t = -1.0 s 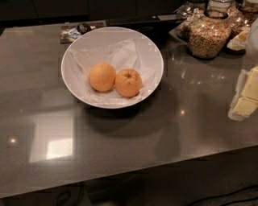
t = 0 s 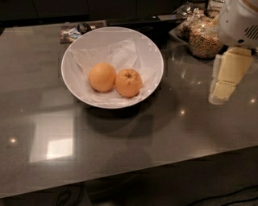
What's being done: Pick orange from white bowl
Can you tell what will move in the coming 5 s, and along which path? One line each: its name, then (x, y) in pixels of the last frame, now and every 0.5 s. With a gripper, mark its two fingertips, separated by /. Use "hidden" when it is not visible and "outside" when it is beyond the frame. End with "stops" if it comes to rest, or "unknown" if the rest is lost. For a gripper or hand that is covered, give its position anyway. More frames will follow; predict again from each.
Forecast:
robot gripper with yellow fingers: (216, 103)/(206, 32) (215, 101)/(204, 30) (196, 95)/(186, 29) (174, 89)/(165, 32) (159, 88)/(151, 40) (145, 86)/(137, 48) (137, 86)/(131, 53) (133, 85)/(127, 57) (129, 85)/(124, 61) (128, 86)/(125, 66) (128, 87)/(125, 70)

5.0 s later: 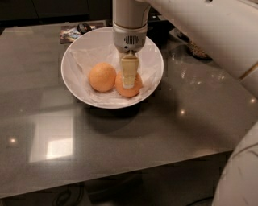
orange with wrinkled top: (129, 83) (129, 83) (129, 83) (129, 83) (129, 82) (129, 82) (128, 83) (128, 83) (128, 83) (128, 78) (128, 77)
robot gripper with yellow fingers: (128, 87)/(125, 70) (129, 89)/(126, 72) (130, 90)/(127, 73) (131, 92)/(128, 75) (132, 95)/(130, 76) (132, 98)/(131, 78) (133, 99)/(132, 78) (133, 99)/(133, 77) (133, 99)/(133, 77) (134, 95)/(133, 73) (134, 95)/(132, 70)

